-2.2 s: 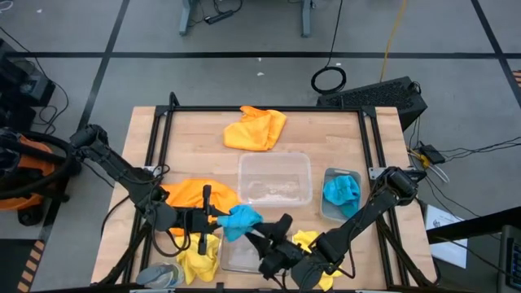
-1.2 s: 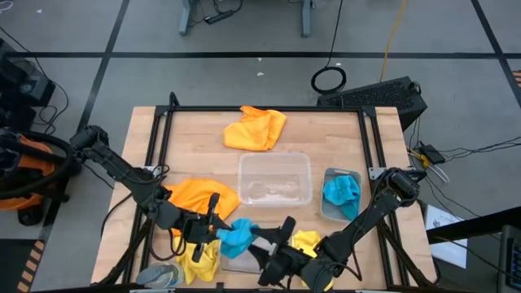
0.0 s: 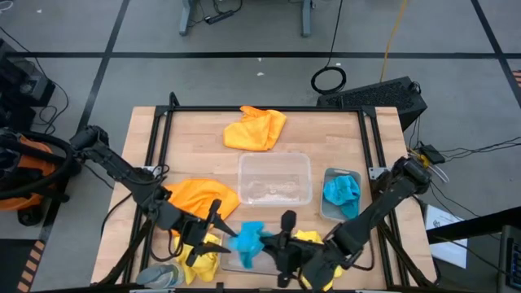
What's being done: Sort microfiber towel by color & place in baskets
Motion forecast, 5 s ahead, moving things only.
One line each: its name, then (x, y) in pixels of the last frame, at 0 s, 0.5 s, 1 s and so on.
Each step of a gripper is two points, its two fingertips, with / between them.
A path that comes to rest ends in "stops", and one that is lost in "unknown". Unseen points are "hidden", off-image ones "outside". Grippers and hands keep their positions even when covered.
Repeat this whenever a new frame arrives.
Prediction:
blue towel: (248, 243) (301, 214) (321, 200) (330, 194) (339, 192) (342, 193) stops
robot's left gripper: (237, 238)/(230, 253) (240, 228)/(234, 244) (250, 227)/(245, 243) stops
robot's right gripper: (256, 242)/(256, 241) (316, 205)/(316, 204) (324, 204)/(324, 202) (326, 186)/(327, 185) (340, 195)/(341, 194) (338, 203)/(339, 201) (339, 203)/(344, 195) (344, 207)/(348, 197) (346, 211)/(347, 208) (342, 207)/(342, 206) (334, 219)/(337, 214)

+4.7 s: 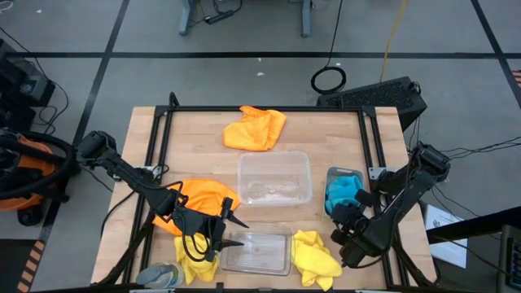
yellow towel: (314, 259) (314, 259) (314, 259) (313, 259) (312, 261) (306, 260) (280, 247) (261, 233) (260, 235) (259, 239) (254, 243)
robot's left gripper: (249, 228)/(244, 244) (249, 228)/(243, 245) (248, 228)/(243, 244) (248, 228)/(243, 244) (248, 228)/(243, 244) (252, 231)/(246, 248) (255, 236)/(249, 254) (250, 245)/(243, 263) (256, 237)/(249, 254) (256, 238)/(249, 255) (252, 248)/(243, 264)
robot's right gripper: (343, 208)/(343, 207) (330, 234)/(333, 224) (315, 278)/(317, 259) (312, 268)/(315, 254) (317, 265)/(317, 264) (314, 263)/(314, 262) (287, 253)/(287, 252) (263, 240)/(263, 240) (260, 241)/(260, 240) (258, 243)/(259, 236) (251, 247)/(254, 227)

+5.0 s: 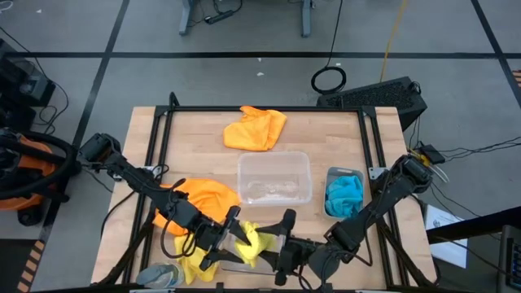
yellow towel: (254, 243) (250, 242) (254, 245) (261, 250) (260, 241) (260, 231) (260, 230) (259, 231) (257, 232) (258, 223) (261, 207)
robot's left gripper: (252, 248)/(243, 264) (249, 255)/(238, 270) (244, 254)/(236, 272) (240, 245)/(235, 263) (255, 229)/(251, 247) (259, 221)/(257, 239) (260, 223)/(257, 241) (262, 215)/(260, 233) (260, 231)/(260, 234) (260, 230)/(260, 232) (263, 202)/(263, 204)
robot's right gripper: (251, 247)/(254, 227) (248, 246)/(249, 237) (254, 236)/(255, 235) (266, 251)/(266, 250) (260, 241)/(260, 240) (259, 223)/(260, 222) (258, 219)/(259, 218) (256, 210)/(256, 209) (259, 227)/(265, 215) (279, 251)/(291, 229) (287, 259)/(296, 241)

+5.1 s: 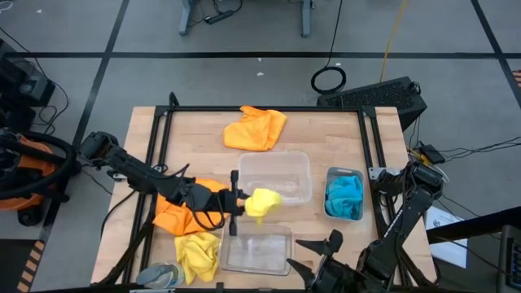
yellow towel: (262, 203) (254, 231) (247, 242) (246, 243) (247, 242) (247, 242) (247, 242) (248, 243) (250, 245) (252, 247) (252, 250)
robot's left gripper: (264, 203)/(263, 205) (254, 233)/(254, 235) (246, 240)/(245, 243) (248, 239)/(246, 245) (245, 238)/(243, 243) (244, 238)/(242, 244) (245, 236)/(241, 247) (243, 240)/(238, 252) (240, 240)/(234, 253) (251, 245)/(246, 257) (241, 258)/(240, 261)
robot's right gripper: (287, 258)/(295, 241) (288, 257)/(295, 242) (288, 256)/(294, 241) (271, 259)/(274, 243) (255, 249)/(255, 243) (254, 246)/(254, 246) (256, 246)/(256, 246) (261, 251)/(261, 251) (264, 252)/(264, 252) (257, 248)/(257, 248) (262, 256)/(261, 252)

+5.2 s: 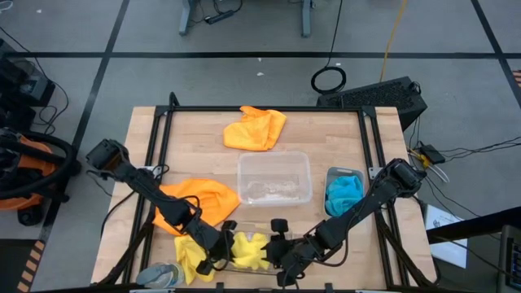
yellow towel: (197, 257) (197, 257) (197, 257) (197, 257) (197, 257) (197, 257) (199, 257) (199, 257) (199, 258) (202, 247) (203, 234)
robot's left gripper: (235, 260)/(235, 261) (234, 256)/(232, 260) (233, 254)/(230, 259) (242, 259)/(240, 264) (240, 262)/(237, 266) (217, 250)/(214, 254) (206, 246)/(203, 254) (205, 236)/(200, 254) (205, 240)/(200, 254) (200, 238)/(199, 239) (198, 226)/(198, 226)
robot's right gripper: (261, 258)/(261, 250) (248, 250)/(248, 249) (248, 251)/(248, 251) (253, 250)/(253, 250) (251, 255)/(251, 255) (251, 250)/(251, 250) (254, 256)/(254, 256) (253, 256)/(253, 256) (253, 257)/(253, 257) (251, 258)/(251, 258) (242, 258)/(242, 258)

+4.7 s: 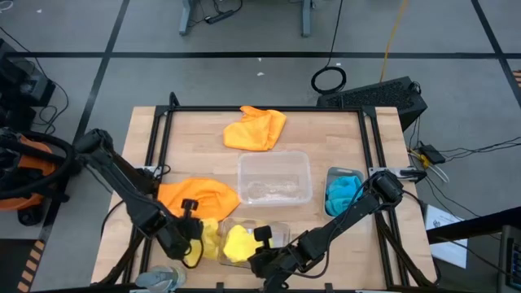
yellow towel: (204, 239) (202, 230) (224, 227) (239, 235) (241, 241) (243, 246) (246, 252) (250, 252) (266, 261) stops
robot's left gripper: (199, 231)/(199, 231) (200, 221)/(199, 222) (212, 218)/(212, 219) (227, 224)/(227, 225) (238, 238)/(238, 239) (243, 251)/(242, 251) (240, 260)/(239, 264) (235, 258)/(232, 266) (235, 259)/(232, 269) (265, 251)/(263, 261) (264, 254)/(262, 260)
robot's right gripper: (248, 259)/(248, 259) (242, 255)/(242, 255) (230, 240)/(230, 238) (236, 254)/(239, 242) (248, 263)/(251, 252) (234, 253)/(239, 236) (236, 244)/(238, 239) (247, 244)/(247, 244) (264, 253)/(264, 252) (263, 246)/(263, 246) (263, 253)/(266, 244)

